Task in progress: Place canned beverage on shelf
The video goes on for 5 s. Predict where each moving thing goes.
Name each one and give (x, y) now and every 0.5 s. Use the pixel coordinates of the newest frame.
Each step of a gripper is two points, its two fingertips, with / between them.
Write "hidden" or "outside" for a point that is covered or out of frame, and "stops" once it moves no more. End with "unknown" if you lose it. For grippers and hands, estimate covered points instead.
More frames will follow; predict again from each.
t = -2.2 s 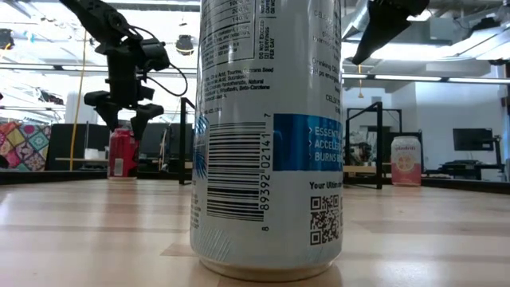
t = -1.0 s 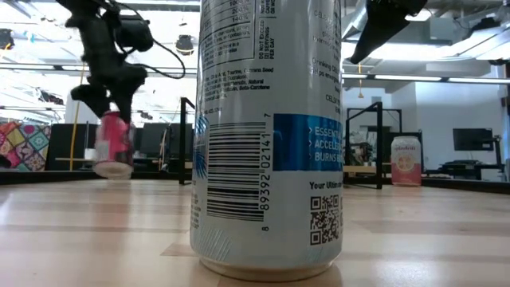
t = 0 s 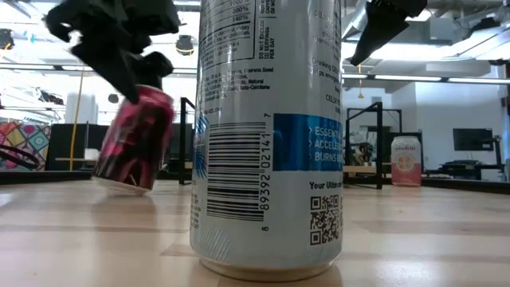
red Coca-Cola can: (134, 140) (77, 153) (20, 165) (18, 165) (45, 153) (163, 111) (173, 127) (176, 150) stops
robot's left gripper: (158, 116)/(133, 106) (155, 119)/(127, 101) (93, 107)/(83, 93) (33, 156)/(22, 165) (41, 184)/(28, 189) (192, 97)/(205, 87) (189, 119)/(201, 113) (190, 133)/(204, 128) (221, 75)/(235, 73) (188, 80)/(186, 65) (199, 119)/(190, 110)

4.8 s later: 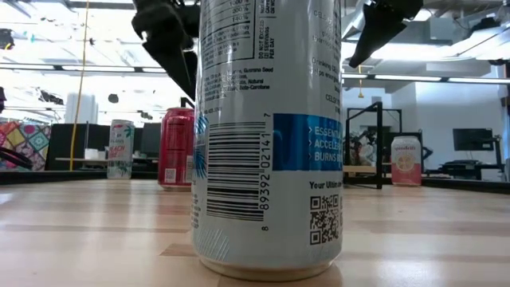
red Coca-Cola can: (180, 149) (178, 148) (172, 148) (163, 147) (156, 146) (156, 146) (156, 146) (149, 145) (140, 144) (132, 143) (128, 143)
robot's left gripper: (199, 101)/(191, 89) (193, 134)/(183, 128) (179, 134)/(162, 129) (174, 131)/(142, 123) (177, 99)/(175, 89) (155, 107)/(182, 96) (156, 127)/(183, 123) (156, 136)/(171, 135) (162, 133)/(125, 130) (169, 125)/(123, 118) (163, 92)/(172, 71)
robot's right gripper: (348, 76)/(352, 71) (349, 77)/(352, 72) (349, 77)/(352, 71) (349, 76)/(352, 71) (347, 77)/(351, 72) (347, 75)/(350, 70) (357, 101)/(357, 94) (354, 101)/(355, 94) (347, 97)/(349, 91) (344, 96)/(346, 90) (343, 96)/(346, 90)

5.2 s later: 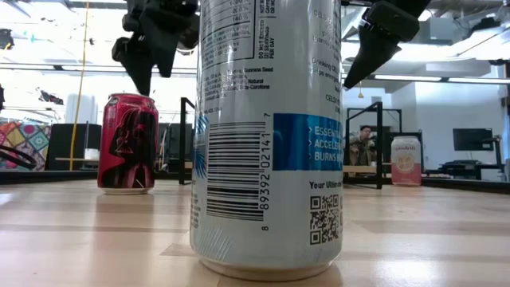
red Coca-Cola can: (128, 143) (127, 143) (129, 137) (131, 131) (134, 125) (138, 138) (136, 143) (131, 143) (125, 143) (127, 142) (144, 140)
robot's left gripper: (150, 96)/(169, 77) (136, 126)/(149, 118) (134, 132)/(135, 131) (153, 130)/(120, 130) (161, 115)/(123, 108) (170, 101)/(145, 91) (161, 95)/(175, 87) (145, 109)/(159, 103) (111, 141)/(119, 144) (126, 139)/(131, 139) (141, 135)/(144, 130)

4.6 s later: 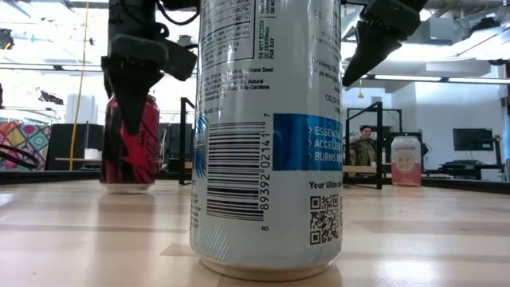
red Coca-Cola can: (129, 141) (148, 140) (142, 141) (146, 143) (146, 143) (146, 143) (146, 143) (145, 143) (145, 143) hidden hidden
robot's left gripper: (130, 135)/(136, 133) (152, 135)/(144, 128) (163, 134)/(136, 125) (155, 133)/(132, 123) (163, 102)/(164, 82) (156, 104)/(167, 90) (154, 130)/(159, 125) (148, 138)/(155, 135) (148, 149)/(155, 145) (148, 137)/(148, 132) (220, 80)/(225, 71)

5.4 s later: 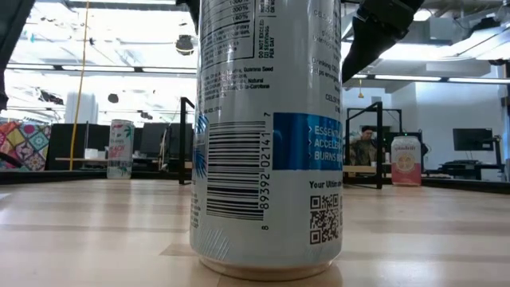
robot's left gripper: (231, 88)/(235, 81) (222, 125)/(223, 123) (217, 137)/(215, 138) (218, 137)/(218, 138) (214, 134)/(213, 136) (213, 96)/(215, 95) (211, 87)/(211, 82) (214, 110)/(214, 110) (215, 112)/(215, 112) (215, 114)/(215, 114) (214, 101)/(214, 101)

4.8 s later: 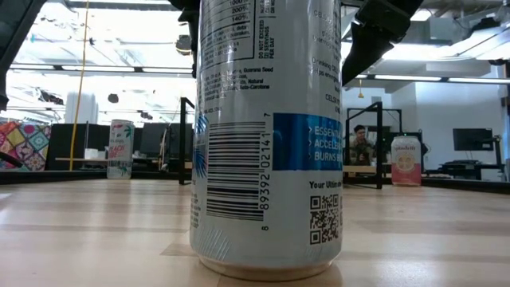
robot's left gripper: (214, 114)/(214, 114) (221, 48)/(221, 48) (189, 37)/(189, 37) (188, 49)/(188, 49) (192, 62)/(192, 62) (190, 59)/(190, 59) (180, 60)/(180, 59) (180, 66)/(180, 66) (176, 61)/(176, 61) outside outside
robot's right gripper: (335, 94)/(338, 91) (336, 94)/(339, 92) (349, 93)/(348, 102) (357, 48)/(360, 62) (365, 56)/(387, 57) (384, 102)/(405, 101) (384, 134)/(405, 130) (389, 144)/(409, 143) (382, 124)/(402, 123) (376, 58)/(395, 64) (359, 60)/(373, 77)

